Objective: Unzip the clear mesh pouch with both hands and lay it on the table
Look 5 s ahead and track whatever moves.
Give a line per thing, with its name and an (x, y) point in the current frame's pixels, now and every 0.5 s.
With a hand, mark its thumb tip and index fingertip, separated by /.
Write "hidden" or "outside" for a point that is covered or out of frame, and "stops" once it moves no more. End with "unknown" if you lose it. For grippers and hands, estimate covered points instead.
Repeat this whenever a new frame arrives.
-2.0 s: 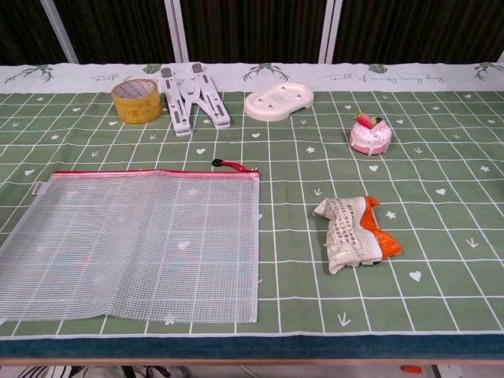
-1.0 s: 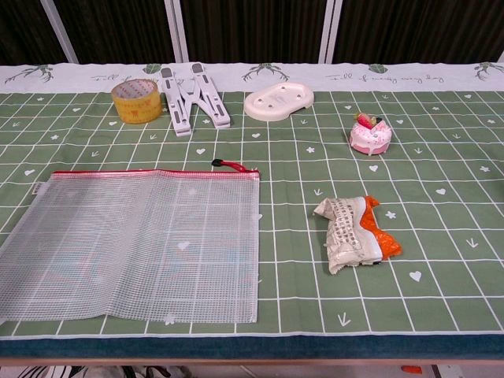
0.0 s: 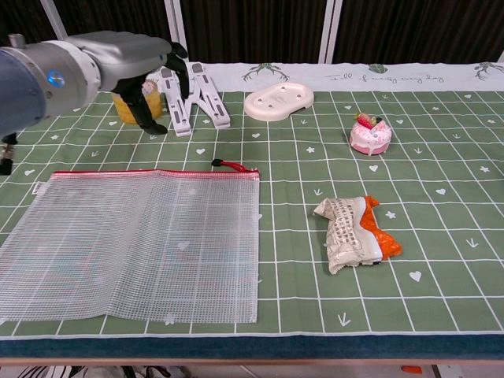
clear mesh pouch with red zipper: (137, 246) (137, 246) (137, 246) (137, 246) (137, 246) (137, 246) (137, 246) (143, 241) (178, 214) (232, 185) (256, 175)
left robot hand: (165, 131)/(186, 96) (210, 152)/(224, 129) (218, 166)/(232, 149) (226, 175)/(237, 160) (222, 175)/(231, 162) (220, 176)/(229, 164) (222, 169)/(231, 158) (236, 138)/(245, 130) (278, 72)/(288, 63) (312, 21)/(321, 13) (329, 2)/(340, 0)

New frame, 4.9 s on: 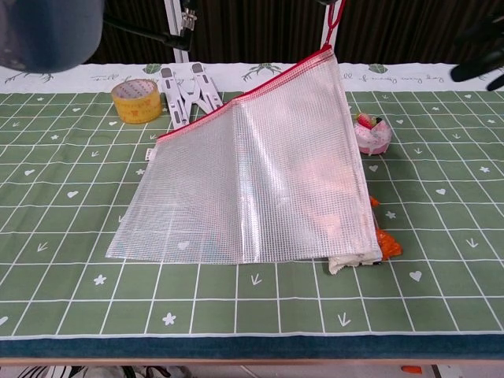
clear mesh pouch with red zipper: (254, 176) (267, 171) (270, 172) (269, 171) (267, 172) (269, 169) (273, 159) (289, 142) (308, 125) (333, 106) (329, 87)
left robot hand: (329, 2)/(340, 0) outside outside outside outside outside outside outside (280, 3)/(291, 0) (268, 4)/(278, 0) (243, 1)/(254, 0)
right robot hand: (453, 76)/(456, 42) (360, 68)/(365, 52) (332, 62)/(345, 53) (328, 51)/(338, 48) (329, 46)/(337, 43) (330, 40)/(338, 37) (331, 24)/(339, 23) (339, 4)/(348, 4) (351, 0)/(360, 0) (370, 0)/(378, 0) outside

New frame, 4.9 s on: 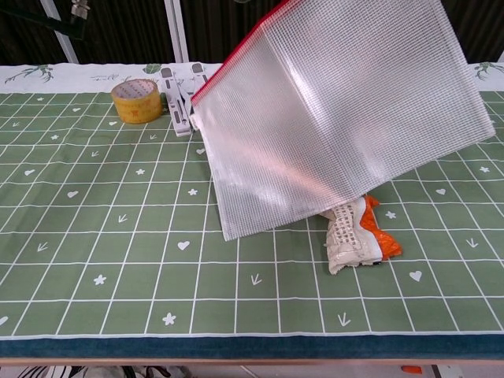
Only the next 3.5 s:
clear mesh pouch with red zipper: (334, 91) (310, 69) (310, 61) (313, 58) (319, 79) (321, 126) (313, 147) (313, 147)
left robot hand: (243, 1)/(254, 0) outside outside outside outside (82, 30)/(99, 0) outside outside

